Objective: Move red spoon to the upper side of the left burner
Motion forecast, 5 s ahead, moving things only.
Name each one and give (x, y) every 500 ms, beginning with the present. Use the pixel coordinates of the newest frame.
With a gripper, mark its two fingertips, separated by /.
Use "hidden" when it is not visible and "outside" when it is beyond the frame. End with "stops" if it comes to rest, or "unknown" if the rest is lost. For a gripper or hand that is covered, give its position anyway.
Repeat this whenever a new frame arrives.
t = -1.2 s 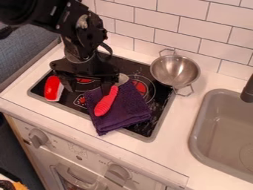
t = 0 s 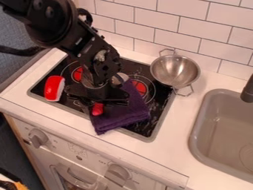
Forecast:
red-handled spoon: (109, 95) (107, 84) (104, 73) (94, 58) (86, 49) (89, 54) (91, 56) stops
black robot gripper: (87, 112)/(111, 113) (89, 102)/(111, 102) (92, 92)/(110, 91) (91, 77)/(107, 73) (91, 67)/(104, 60) (96, 69)/(107, 63) (97, 71)/(112, 63) (94, 70)/(114, 59) (94, 54)/(117, 42) (94, 48)/(117, 36) (94, 47)/(117, 35)

